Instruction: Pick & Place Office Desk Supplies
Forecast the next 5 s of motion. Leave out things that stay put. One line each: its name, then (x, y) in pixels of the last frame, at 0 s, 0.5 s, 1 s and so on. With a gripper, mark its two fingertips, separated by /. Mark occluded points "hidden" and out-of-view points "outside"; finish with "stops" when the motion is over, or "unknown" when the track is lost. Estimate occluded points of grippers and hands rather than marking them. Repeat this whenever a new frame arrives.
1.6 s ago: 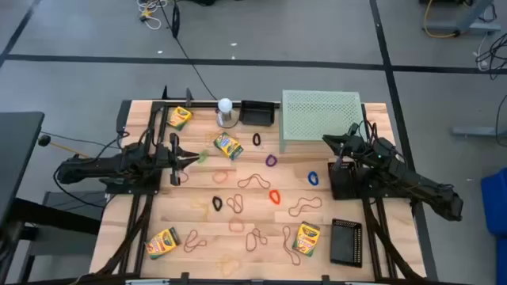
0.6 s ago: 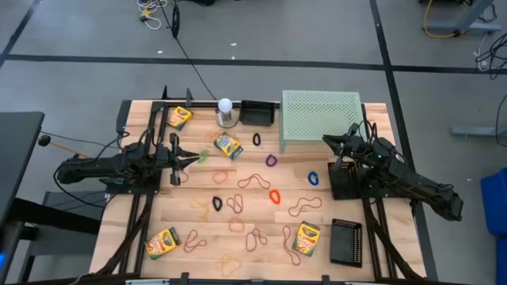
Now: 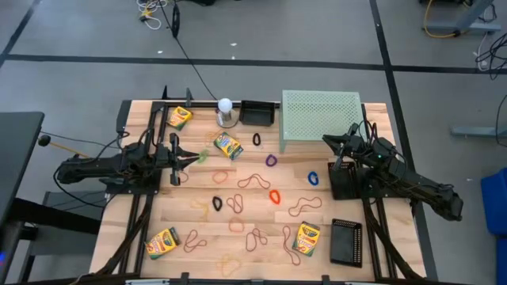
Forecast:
robot's right gripper: (322, 138)/(323, 136) (322, 138)/(323, 136) (322, 138)/(323, 136) (322, 138)/(323, 135) (324, 139)/(325, 137) (324, 138)/(324, 138) (312, 159)/(312, 159) (315, 179)/(315, 179) (332, 199)/(333, 196) (336, 205)/(338, 197) (340, 201)/(341, 194)

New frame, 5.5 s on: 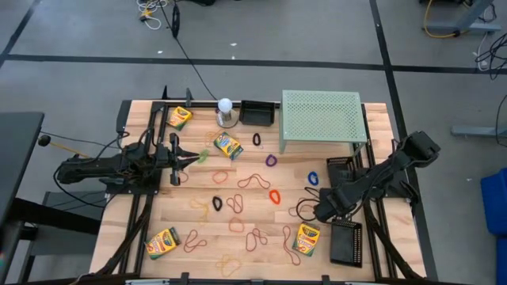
black mesh basket: (342, 176) (343, 176) (335, 176) (321, 163) (315, 129) (323, 107) (351, 105) stops
robot's right gripper: (344, 197)/(344, 193) (343, 196)/(343, 192) (340, 195)/(340, 195) (314, 192)/(314, 191) (307, 154)/(307, 153) (328, 117)/(329, 116) (348, 122)/(348, 121) (350, 124)/(350, 124) (351, 123)/(351, 123) stops

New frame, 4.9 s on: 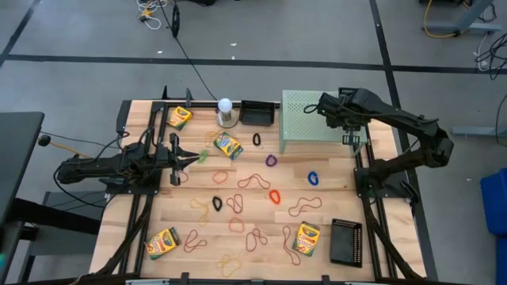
robot's left gripper: (199, 155)/(200, 158) (199, 155)/(200, 158) (199, 155)/(200, 158) (199, 155)/(200, 158) (199, 155)/(200, 158) (199, 155)/(200, 158) (199, 155)/(200, 158) (199, 155)/(200, 158) (199, 153)/(199, 157) (198, 151)/(198, 154) (210, 160)/(210, 161)
robot's right gripper: (351, 123)/(352, 120) (351, 124)/(351, 121) (349, 121)/(351, 116) (353, 108)/(354, 108) (355, 113)/(355, 112) (350, 118)/(350, 117) (353, 118)/(353, 118) (319, 151)/(319, 151) (321, 197)/(321, 197) (310, 206)/(312, 202) (337, 216)/(337, 213)

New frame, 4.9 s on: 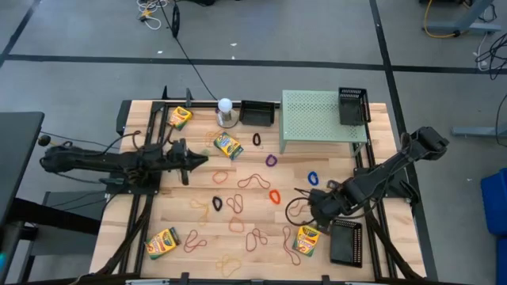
black mesh basket: (346, 242) (346, 242) (327, 222) (307, 201) (298, 192) (295, 190) (294, 189) (294, 189) (291, 184) (310, 118) (317, 112)
robot's right gripper: (324, 214)/(324, 213) (343, 225)/(345, 218) (342, 219)/(342, 219) (310, 183)/(310, 182) (290, 174)/(291, 168) (294, 201)/(294, 200) (286, 213)/(288, 209) (291, 212)/(292, 206) (289, 200)/(289, 199) (312, 135)/(312, 134) (319, 127)/(319, 126)

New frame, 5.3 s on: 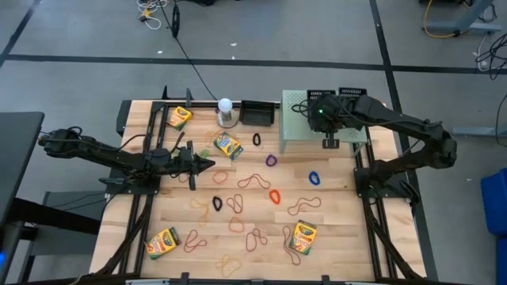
black mesh basket: (257, 113) (257, 113) (257, 113) (257, 113) (257, 113) (257, 113) (257, 113) (257, 113) (257, 113) (257, 108) (259, 125)
robot's left gripper: (216, 163)/(216, 163) (216, 163)/(216, 163) (216, 163)/(216, 163) (216, 163)/(216, 163) (217, 160)/(217, 161) (229, 141)/(229, 141) (247, 123)/(247, 125) (254, 117)/(257, 126) (253, 116)/(255, 124) (253, 118)/(253, 119) (246, 109)/(246, 110)
robot's right gripper: (320, 125)/(320, 124) (324, 124)/(324, 123) (326, 124)/(326, 122) (326, 124)/(326, 118) (323, 123)/(325, 118) (301, 131)/(301, 130) (299, 128)/(300, 128) (312, 117)/(312, 117) (317, 114)/(317, 114) stops

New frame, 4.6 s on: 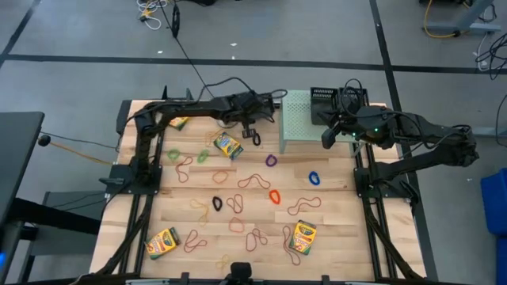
black mesh basket: (257, 107) (260, 130) (264, 153) (267, 177) (267, 177) (267, 177) (267, 177) (266, 175) (265, 173) (261, 171) (259, 168)
robot's left gripper: (253, 115)/(253, 116) (244, 116)/(244, 117) (251, 167)/(250, 168) (255, 175)/(252, 178) (233, 166)/(233, 168) (219, 152)/(219, 153) (215, 145)/(215, 145) (214, 139)/(214, 139) stops
robot's right gripper: (317, 112)/(317, 112) (317, 112)/(318, 112) (315, 115)/(316, 115) (314, 118)/(314, 118) (307, 121)/(308, 120) (281, 152)/(281, 152) (277, 187)/(276, 181) (275, 193)/(274, 186) (279, 198)/(277, 192) (276, 187)/(275, 183) (272, 185)/(269, 179)

